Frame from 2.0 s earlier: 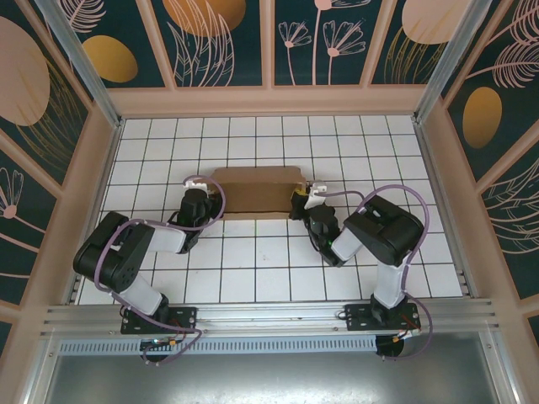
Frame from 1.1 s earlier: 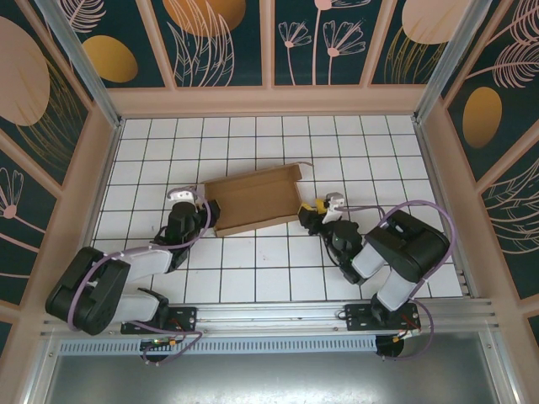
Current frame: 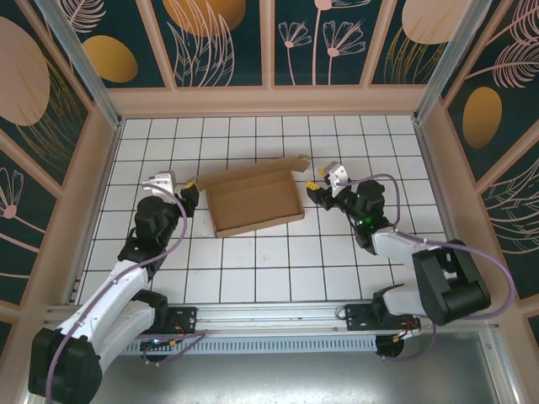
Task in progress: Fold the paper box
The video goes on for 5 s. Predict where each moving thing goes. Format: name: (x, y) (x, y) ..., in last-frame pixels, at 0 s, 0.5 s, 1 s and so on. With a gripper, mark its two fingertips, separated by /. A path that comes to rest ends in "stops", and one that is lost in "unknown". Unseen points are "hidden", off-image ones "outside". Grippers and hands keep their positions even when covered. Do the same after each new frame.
brown cardboard box: (252, 195) (252, 193) (252, 190) (249, 188) (243, 185) (242, 184) (250, 189) (251, 196) (251, 197) (254, 194) (256, 194)
robot's left gripper: (175, 183)/(192, 183) (174, 184)/(192, 188) (188, 175)/(200, 181) (195, 174)/(196, 174) (197, 173)/(197, 173) (198, 170)/(199, 170) (207, 180)/(208, 180) (206, 198)/(207, 198) (205, 202)/(205, 202) (209, 200)/(210, 201) (210, 204)/(215, 204)
robot's right gripper: (307, 181)/(319, 170) (305, 170)/(314, 156) (304, 163)/(308, 157) (301, 161)/(301, 160) (296, 161)/(296, 161) (284, 160)/(284, 160) (288, 170)/(288, 169) (295, 190)/(295, 190) (301, 203)/(309, 198) (326, 173)/(327, 173) (275, 166)/(275, 166)

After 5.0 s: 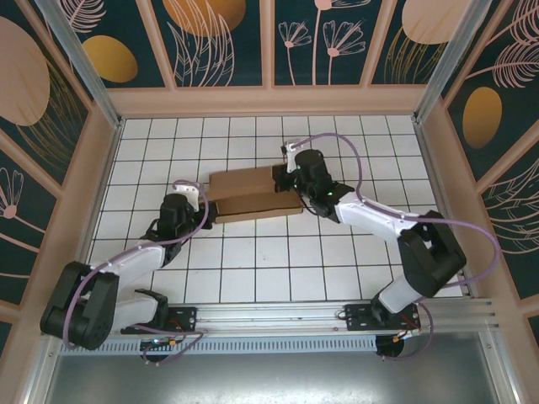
robot's left gripper: (210, 204)/(215, 204) (191, 204)/(197, 203) (191, 173)/(206, 168) (208, 187)/(222, 183) (214, 188)/(224, 185) (217, 185)/(223, 183) (218, 185)/(222, 183) (215, 183)/(218, 182) stops
robot's right gripper: (275, 167)/(275, 167) (284, 187)/(284, 187) (295, 182)/(295, 182) (312, 158)/(325, 158) (301, 179)/(314, 180) (303, 185)/(320, 188) (300, 184)/(315, 191) (278, 181)/(294, 164) (258, 214)/(261, 190) (260, 204)/(261, 194) (260, 188)/(270, 170)

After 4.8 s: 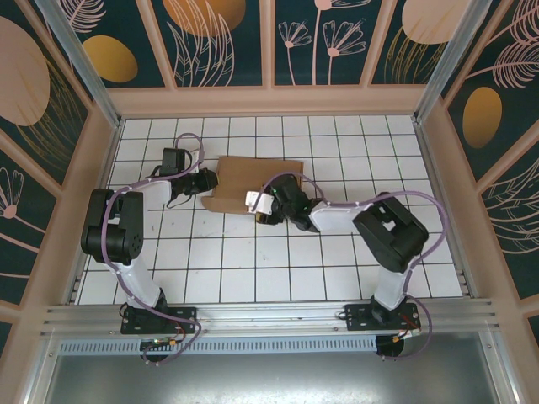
brown cardboard box: (258, 187) (271, 200) (273, 206) (271, 203) (272, 202) (273, 201) (274, 200) (272, 201) (271, 196) (270, 189) (268, 186)
robot's left gripper: (214, 181)/(217, 180) (230, 185)/(231, 185) (234, 188)/(235, 188) (232, 188)/(232, 187) (231, 187)/(232, 187) (219, 192)/(227, 190) (196, 164)/(210, 165) (241, 195)/(251, 210) (250, 202)/(256, 220) (251, 192)/(256, 208) (255, 188)/(257, 205)
robot's right gripper: (258, 212)/(262, 193) (286, 169)/(302, 160) (318, 176)/(340, 182) (317, 190)/(336, 201) (304, 196)/(314, 206) (305, 195)/(308, 202) (307, 194)/(310, 201) (305, 195)/(308, 202) (300, 192)/(303, 201) (301, 187)/(301, 197) (304, 184)/(304, 194)

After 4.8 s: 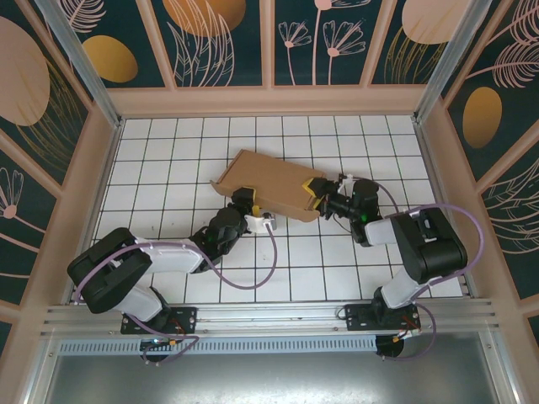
brown cardboard box: (269, 185) (266, 187) (263, 190) (259, 192) (263, 203) (267, 215) (269, 222) stops
robot's left gripper: (254, 190)/(257, 206) (257, 188)/(258, 207) (255, 188)/(256, 199) (256, 185)/(256, 198) (257, 207)/(258, 221) (266, 217)/(267, 233) (269, 215)/(270, 234) (270, 213)/(272, 233) (264, 184)/(276, 216) (210, 184)/(235, 188) (200, 210)/(219, 202)
robot's right gripper: (303, 185)/(303, 195) (298, 186)/(298, 196) (296, 186)/(296, 200) (309, 186)/(312, 202) (331, 184)/(344, 199) (323, 185)/(334, 188) (314, 205)/(324, 208) stops

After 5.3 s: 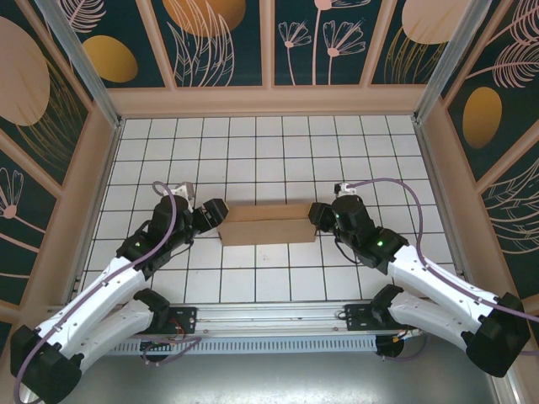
brown cardboard box: (268, 224) (268, 224) (264, 224) (264, 224) (265, 224) (265, 224) (265, 224) (266, 223) (265, 216) (265, 210) (265, 210)
robot's left gripper: (206, 212)/(224, 204) (214, 213)/(229, 205) (197, 190)/(222, 184) (200, 183)/(217, 197) (198, 195)/(208, 212) (206, 202)/(210, 211) (207, 202)/(209, 206) (210, 204)/(210, 204) (211, 204)/(211, 205) (215, 195)/(215, 195) (215, 193)/(215, 193)
robot's right gripper: (313, 208)/(320, 209) (311, 207)/(319, 209) (309, 197)/(328, 198) (306, 196)/(313, 188) (307, 214)/(310, 199) (315, 214)/(318, 201) (319, 215)/(322, 207) (322, 211)/(322, 211) (317, 207)/(318, 207) (318, 197)/(319, 197) (315, 192)/(315, 192)

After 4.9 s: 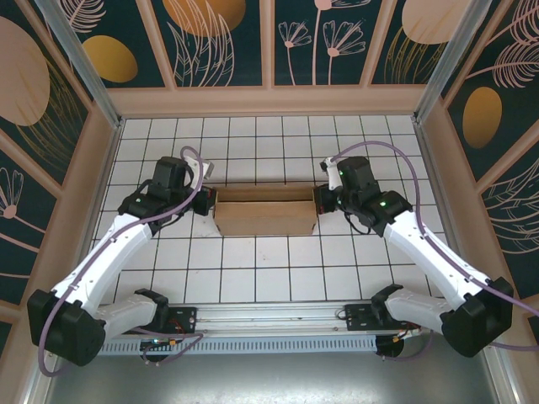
robot's right gripper: (315, 193)/(316, 193) (316, 189)/(316, 189) (315, 186)/(324, 185) (271, 209)/(272, 208) (267, 206)/(267, 206) (267, 202)/(267, 202) (267, 201)/(268, 201) (267, 200)/(268, 200) (273, 189)/(280, 186) (328, 179)/(333, 170) (321, 184)/(323, 178)

